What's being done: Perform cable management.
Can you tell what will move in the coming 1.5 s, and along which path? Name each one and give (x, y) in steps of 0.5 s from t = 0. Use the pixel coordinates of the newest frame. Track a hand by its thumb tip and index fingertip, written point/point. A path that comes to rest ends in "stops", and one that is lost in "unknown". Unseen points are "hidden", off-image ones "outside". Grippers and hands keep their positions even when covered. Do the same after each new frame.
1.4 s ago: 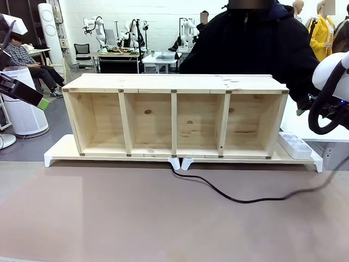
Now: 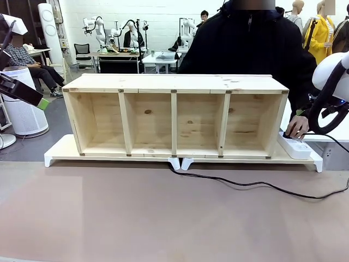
human hand: (287, 134)/(292, 136) (281, 127)/(287, 135) (284, 117)/(290, 122) (282, 116)/(283, 120)

